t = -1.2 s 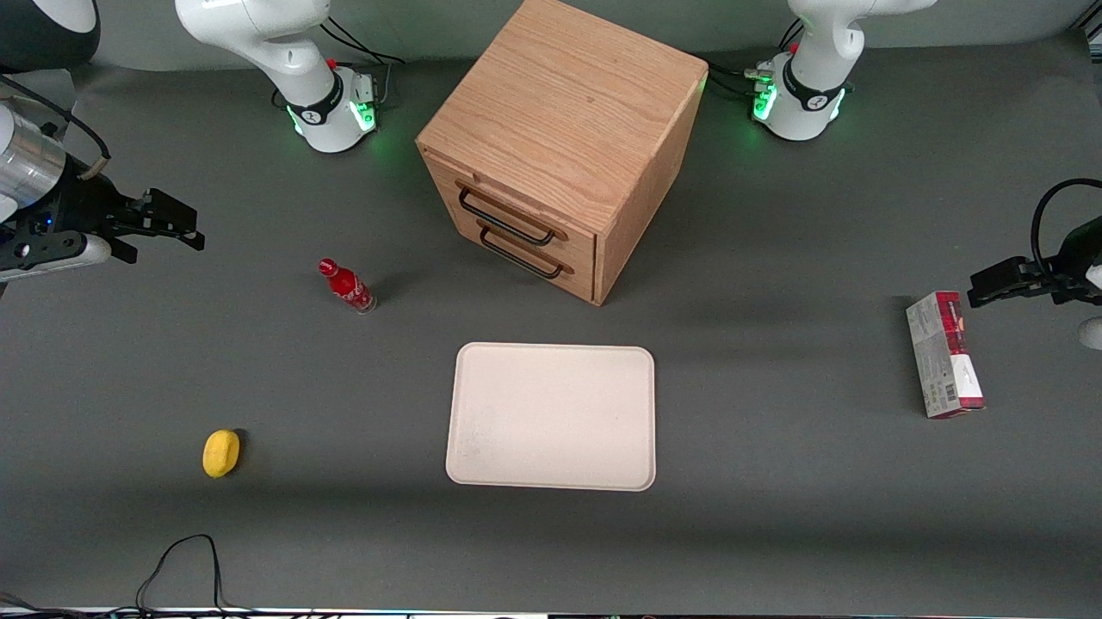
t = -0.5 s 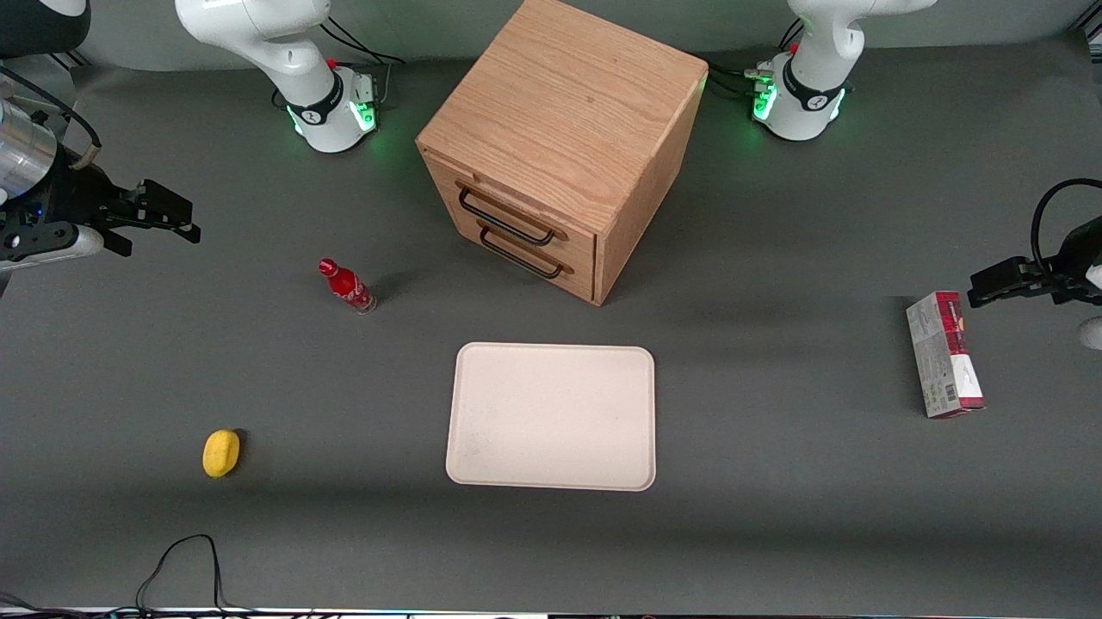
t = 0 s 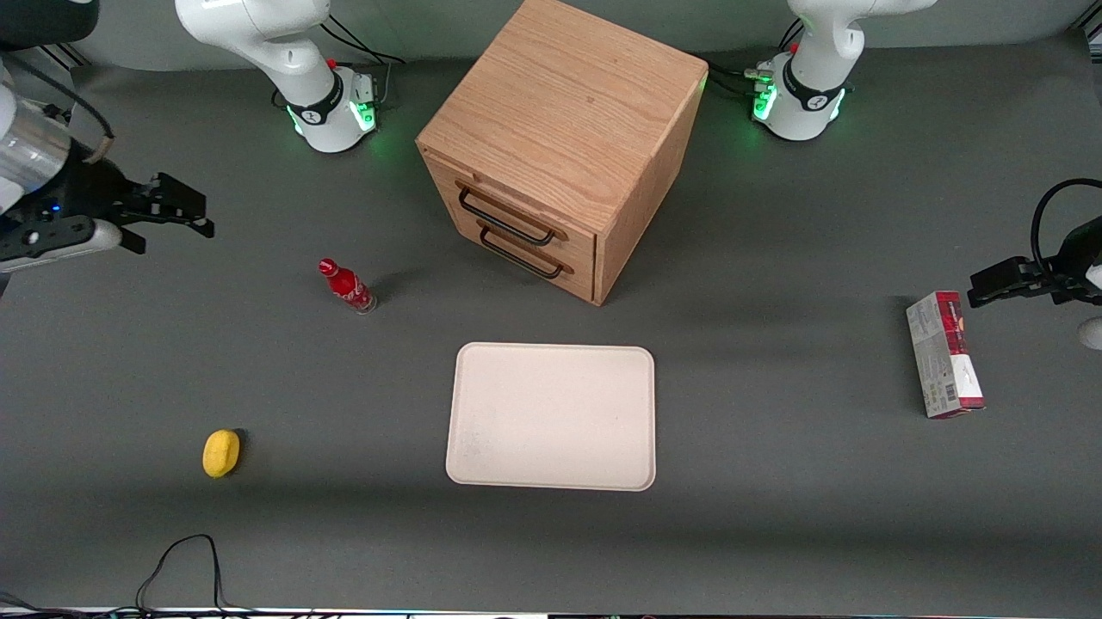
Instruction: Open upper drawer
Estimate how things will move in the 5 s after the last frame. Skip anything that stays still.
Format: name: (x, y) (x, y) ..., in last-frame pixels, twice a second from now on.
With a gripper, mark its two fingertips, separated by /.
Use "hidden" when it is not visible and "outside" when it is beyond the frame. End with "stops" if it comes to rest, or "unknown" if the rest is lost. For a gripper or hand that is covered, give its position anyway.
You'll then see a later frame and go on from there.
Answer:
upper wooden drawer with black handle: (549, 146) (548, 148) (547, 151) (542, 158) (542, 158) (542, 158) (542, 158) (542, 158) (542, 158) (530, 177) (515, 201)
gripper: (145, 248)/(208, 234) (261, 269)/(321, 242) (387, 286)/(433, 240) (435, 282)/(471, 232) (466, 272)/(496, 224) (466, 269)/(495, 222) (464, 271)/(494, 225) (471, 276)/(501, 231) (472, 283)/(501, 239) (460, 308)/(489, 263) (447, 330)/(477, 285)

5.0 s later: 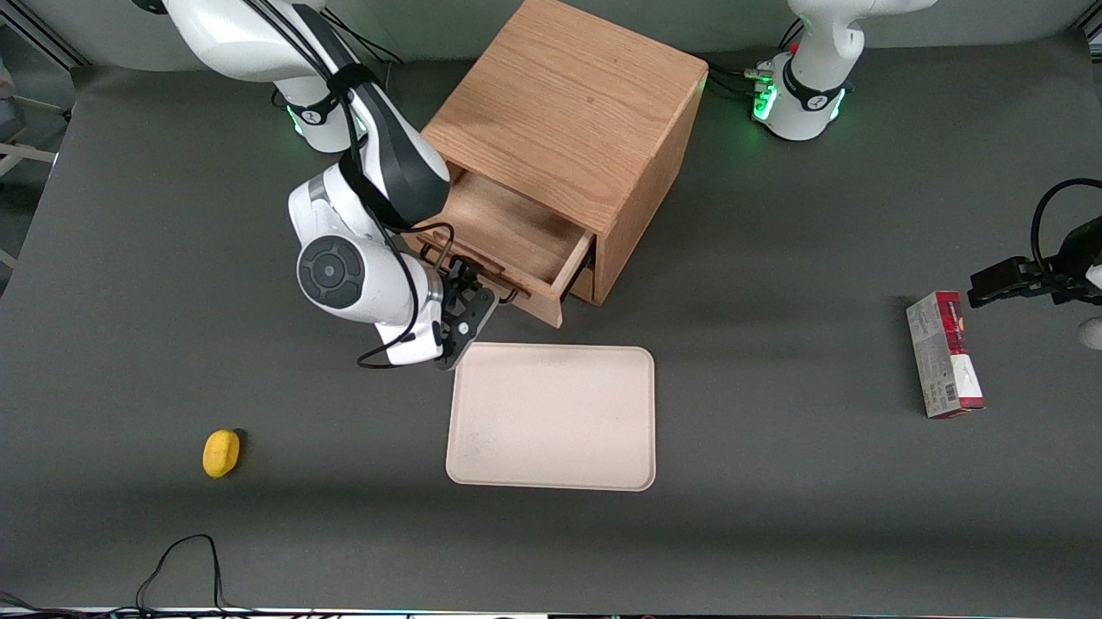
upper wooden drawer with black handle: (515, 201) (502, 223) (490, 241) (483, 252) (476, 262) (469, 274) stops
gripper: (447, 331)/(476, 285) (432, 352)/(463, 308) (415, 372)/(449, 328) (402, 380)/(436, 335) (393, 392)/(428, 348) (378, 405)/(415, 360) (360, 405)/(398, 359) (285, 377)/(330, 328) (214, 309)/(266, 269) (198, 274)/(257, 255) (165, 267)/(226, 252)

